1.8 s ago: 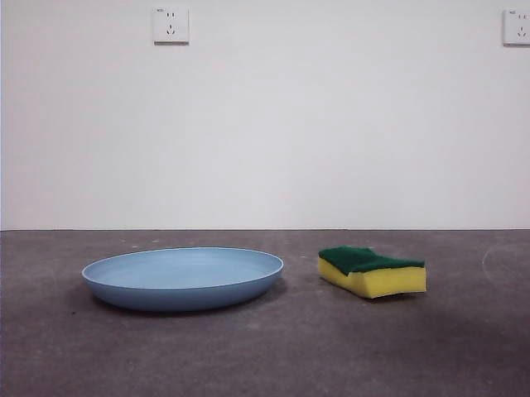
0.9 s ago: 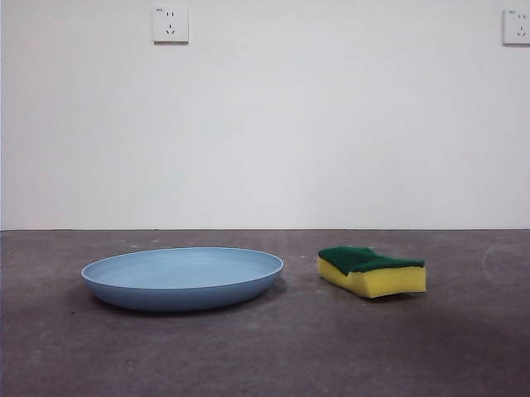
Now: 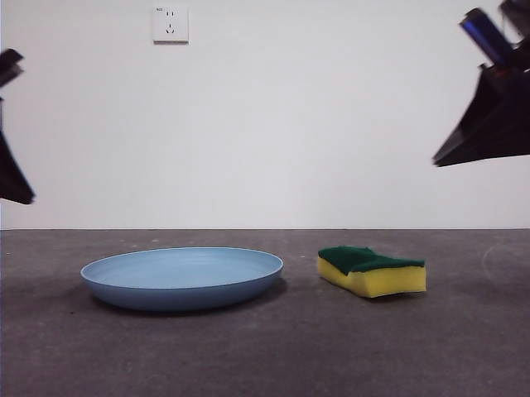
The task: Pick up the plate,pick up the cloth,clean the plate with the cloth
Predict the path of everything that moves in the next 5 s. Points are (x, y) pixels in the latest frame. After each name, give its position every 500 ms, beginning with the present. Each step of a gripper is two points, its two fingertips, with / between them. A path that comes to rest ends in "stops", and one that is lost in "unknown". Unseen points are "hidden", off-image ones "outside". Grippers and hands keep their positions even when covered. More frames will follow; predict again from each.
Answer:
blue plate: (182, 279) (182, 279) (182, 279) (182, 279) (185, 279) (183, 234) (170, 169) (178, 193) (255, 199) (290, 198) (304, 187)
yellow and green sponge: (372, 272) (372, 272) (372, 272) (372, 272) (372, 272) (372, 272) (371, 274) (355, 202) (283, 168) (363, 211) (359, 204)
left gripper: (34, 198)/(31, 203) (79, 191)/(34, 219) (113, 208)/(59, 238) (121, 246)/(80, 260) (120, 279)/(109, 279) (117, 220)/(106, 221) (104, 155)/(94, 157) (112, 169)/(102, 171) (178, 175)/(168, 178) (211, 173)/(202, 175) (223, 163)/(214, 166)
right gripper: (433, 160)/(436, 165) (404, 143)/(440, 177) (402, 137)/(439, 173) (402, 137)/(439, 173) (402, 138)/(439, 174) (392, 138)/(433, 157) (369, 242)/(405, 244) (352, 210)/(371, 207) (290, 175)/(300, 171) (369, 222)/(381, 217) (365, 218)/(377, 214)

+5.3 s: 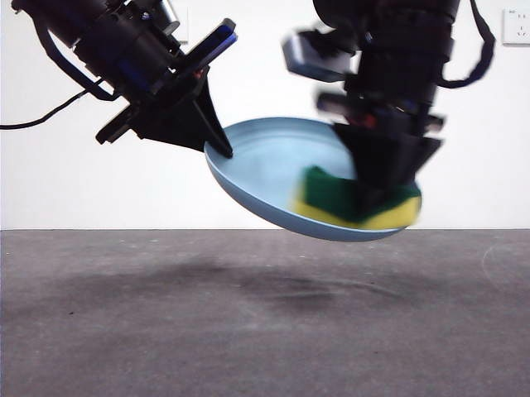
blue plate: (313, 179) (285, 195) (159, 250) (158, 276) stops
yellow and green sponge: (356, 199) (268, 116) (307, 2) (363, 10) (347, 119) (351, 243) (374, 280) stops
left gripper: (230, 156)/(222, 160) (203, 177)/(194, 179) (95, 224)/(87, 224) (111, 255)/(75, 254) (129, 146)/(71, 157) (132, 55)/(68, 75) (115, 55)/(71, 67) (96, 64)/(86, 68) (77, 81)/(73, 87) (57, 112)/(52, 118) (35, 95)/(30, 101)
right gripper: (362, 215)/(374, 213) (269, 132)/(278, 131) outside (354, 19)/(365, 17) (343, 127)/(353, 124) (350, 225)/(376, 227) (382, 181)/(409, 187) (416, 60)/(420, 64) (469, 29)/(473, 34) (487, 41)/(492, 47) (487, 43)/(492, 49)

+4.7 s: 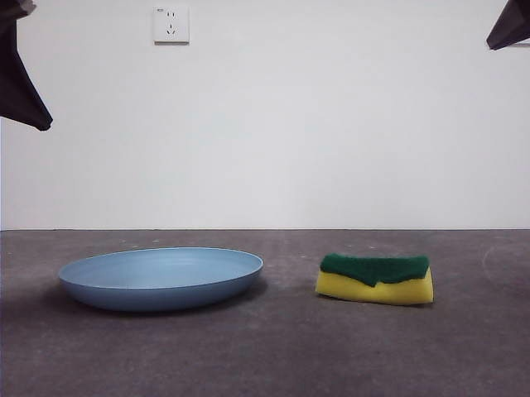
left gripper: (51, 123)/(46, 130) (28, 82)/(23, 89) (10, 50)/(5, 56) outside outside outside outside outside outside outside outside

